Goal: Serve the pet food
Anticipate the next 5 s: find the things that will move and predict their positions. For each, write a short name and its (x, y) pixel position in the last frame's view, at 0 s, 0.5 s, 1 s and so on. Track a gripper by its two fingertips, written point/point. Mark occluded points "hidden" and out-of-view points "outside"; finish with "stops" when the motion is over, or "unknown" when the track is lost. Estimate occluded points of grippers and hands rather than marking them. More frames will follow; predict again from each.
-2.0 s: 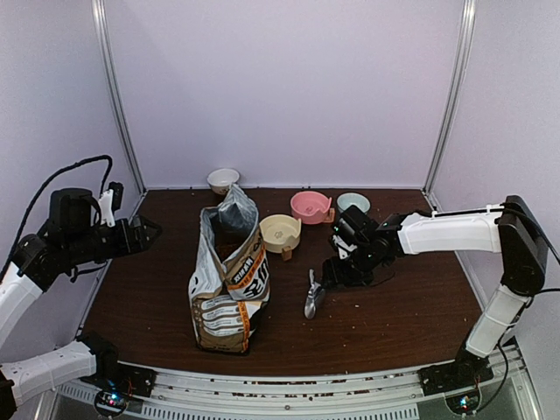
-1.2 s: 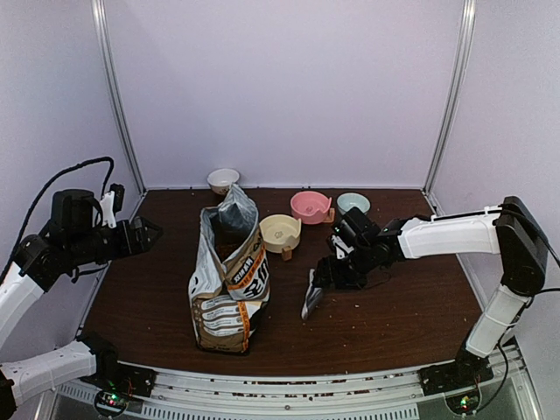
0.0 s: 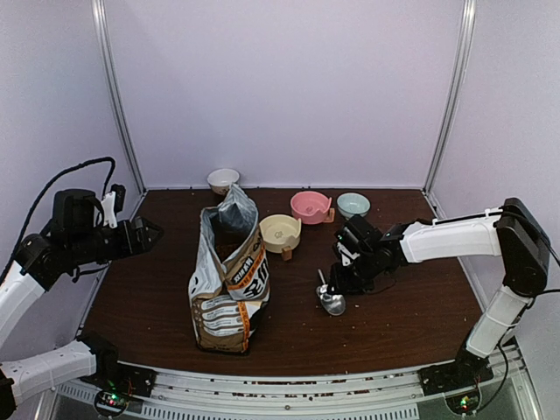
metal scoop: (331, 298) (330, 297) (352, 222) (367, 175) (370, 167) (374, 159) (371, 164) (372, 163) (366, 172) (363, 173) (352, 171)
robot's left gripper: (139, 239)/(163, 231) (136, 227)/(158, 220) (179, 150)/(202, 143) (313, 164)/(342, 160) (332, 185)/(360, 182) (348, 190)/(367, 188) (358, 193)/(371, 193) (365, 203)/(368, 203) (360, 203)/(365, 204) (357, 213)/(360, 213) (349, 203)/(350, 203)
robot's right gripper: (328, 292)/(338, 292) (335, 295)/(336, 295) (358, 227)/(358, 227) (372, 161)/(372, 161) (376, 156)/(377, 157) (385, 155)/(385, 155) (380, 163)/(380, 163) (381, 160)/(381, 160) (375, 169)/(375, 169) (372, 174)/(374, 175) (354, 195)/(364, 196)

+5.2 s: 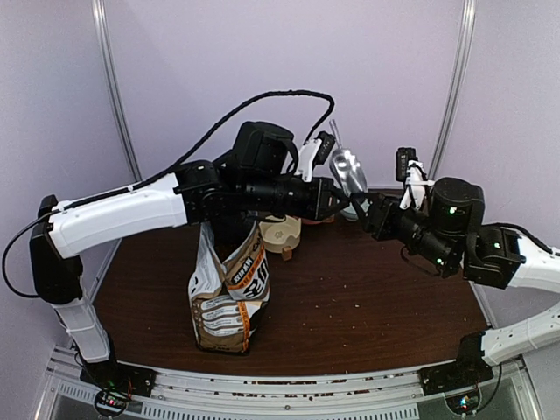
metal scoop: (348, 170) (349, 236) (381, 268) (384, 274) (380, 273) (383, 274) (361, 258) (327, 235) (315, 238) (312, 236) (316, 230)
robot's left gripper: (347, 203)/(347, 203) (332, 215)/(336, 216) (303, 198)/(325, 202) (294, 200)/(316, 204) (289, 198)/(312, 203) (287, 199)/(311, 204) (271, 186)/(295, 187) (279, 200)/(302, 197) (281, 222)/(297, 221) (292, 221)/(293, 221) (289, 222)/(290, 222)
robot's right gripper: (352, 196)/(368, 197) (358, 195)/(379, 196) (370, 247)/(398, 250) (393, 277)/(412, 281) (378, 295)/(395, 299) (379, 301)/(387, 300) (378, 277)/(381, 276) (345, 273)/(347, 270) (343, 267)/(345, 264) (346, 262)/(348, 258) (350, 249)/(378, 219)

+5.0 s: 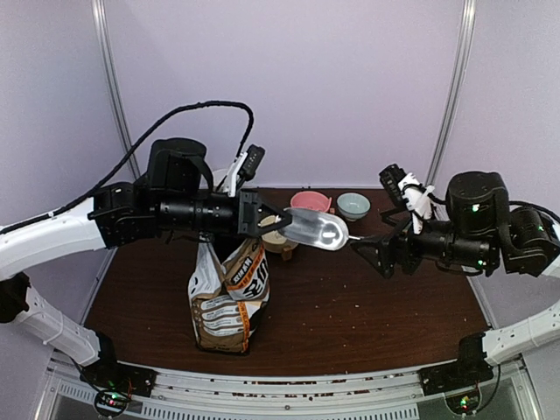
metal scoop: (317, 229) (316, 214) (317, 213) (317, 213) (318, 213) (317, 213) (316, 207) (297, 198) (254, 213) (255, 243) (260, 269)
pet food bag: (229, 276) (229, 276) (229, 276) (229, 276) (229, 276) (229, 276) (229, 276) (229, 276) (230, 276) (243, 280) (250, 285)
robot's left gripper: (289, 220)/(290, 220) (287, 208)/(288, 208) (288, 209)/(289, 209) (288, 207)/(289, 207) (288, 209)/(289, 209) (288, 210)/(289, 209) (280, 210)/(290, 209) (193, 199)/(220, 197) (198, 228)/(211, 229) (240, 223)/(240, 223) (264, 239)/(264, 239)
robot's right gripper: (352, 244)/(380, 217) (353, 216)/(359, 220) (356, 207)/(357, 211) (353, 210)/(354, 213) (352, 208)/(351, 214) (352, 214)/(350, 217) (351, 216)/(351, 217) (336, 191)/(337, 191) (269, 203)/(272, 202) (276, 223)/(279, 221) (275, 270)/(278, 269)

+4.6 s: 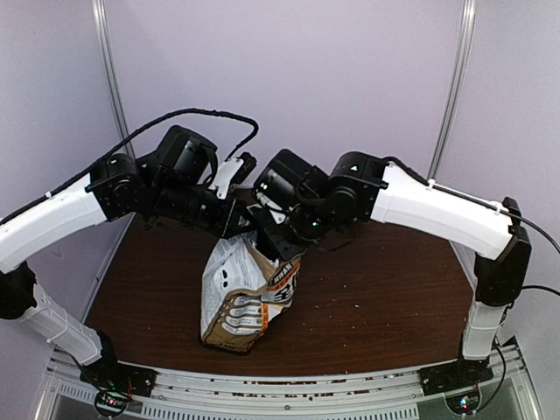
metal scoop: (259, 252) (260, 275) (257, 272) (260, 259) (265, 243) (269, 230) (268, 225) (268, 216) (269, 203) (279, 174) (284, 174)
pet food bag: (248, 282) (250, 286) (245, 285) (242, 283) (240, 281) (238, 279) (235, 277) (231, 276) (223, 274) (217, 271) (215, 270)
robot's left gripper: (253, 224)/(254, 225) (263, 240)/(263, 240) (261, 242)/(261, 242) (251, 233)/(251, 233) (241, 230)/(241, 230) (233, 227)/(233, 227) (232, 224)/(232, 224) (218, 221)/(219, 221) (203, 216)/(203, 216) (188, 213)/(189, 213) (185, 212)/(185, 212)
robot's right gripper: (279, 243)/(282, 241) (271, 274)/(274, 273) (258, 278)/(261, 278) (268, 251)/(269, 253) (292, 232)/(293, 236) (297, 223)/(298, 227) (294, 223)/(295, 226) (297, 210)/(298, 214) (299, 204)/(299, 208) (307, 166)/(307, 170) (309, 170)/(310, 173)

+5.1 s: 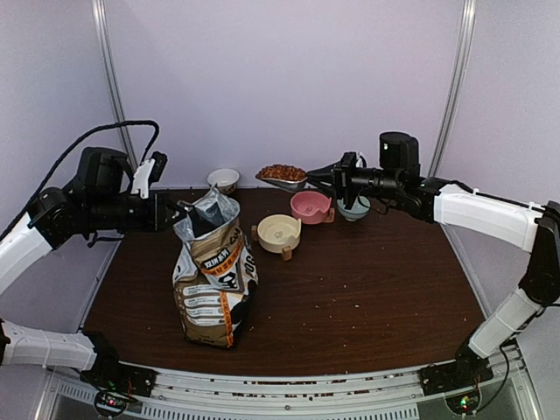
metal scoop: (284, 178) (287, 193) (293, 206) (295, 216) (298, 220) (302, 219) (304, 216) (307, 213) (309, 207) (309, 191) (305, 174)
pet food bag: (214, 270) (213, 270) (213, 270) (213, 270) (213, 270) (213, 270) (213, 270) (213, 270) (213, 270) (218, 271) (237, 275)
robot's left gripper: (183, 213)/(183, 213) (181, 214)/(181, 214) (181, 214)/(181, 214) (182, 214)/(182, 214) (181, 214)/(182, 214) (182, 214)/(183, 214) (183, 215)/(183, 215) (184, 215)/(184, 215) (184, 216)/(184, 216) (194, 217)/(194, 217) (242, 223)/(242, 223)
robot's right gripper: (308, 175)/(309, 178) (306, 190)/(307, 193) (312, 202)/(312, 204) (313, 215)/(314, 218) (313, 216)/(314, 218) (315, 215)/(316, 217) (318, 212)/(319, 214) (321, 205)/(322, 207) (318, 199)/(321, 200) (319, 188)/(322, 188) (336, 166)/(338, 166)

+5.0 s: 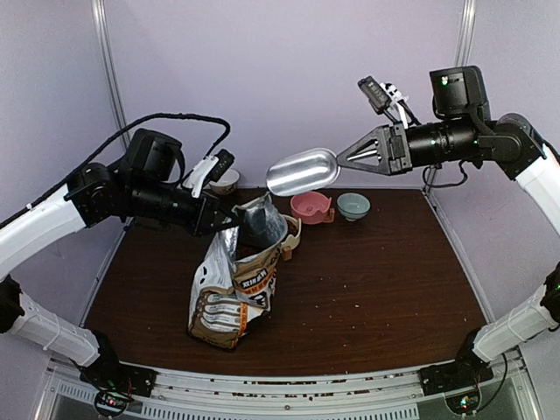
metal scoop: (306, 171) (292, 227) (271, 274) (268, 277) (272, 262) (283, 244) (290, 231) (295, 213) (299, 191) (303, 169) (314, 176)
pet food bag: (236, 275) (253, 281) (259, 288) (256, 291) (252, 289) (250, 286) (246, 283) (240, 281) (233, 279) (225, 277) (224, 277)
robot's left gripper: (238, 222)/(238, 222) (264, 230)/(264, 230) (280, 239)/(280, 240) (280, 245)/(280, 245) (268, 236)/(268, 236) (256, 233)/(256, 233) (246, 228)/(246, 228) (240, 225)/(240, 225) (236, 222)/(236, 222) (202, 218)/(202, 218) (199, 218)/(199, 218)
robot's right gripper: (339, 160)/(340, 160) (314, 230)/(317, 228) (291, 274)/(294, 272) (277, 280)/(280, 281) (282, 254)/(283, 256) (311, 236)/(312, 239) (319, 227)/(319, 230) (330, 215)/(329, 218) (333, 197)/(333, 201) (330, 166)/(329, 170) (337, 181)/(337, 184)

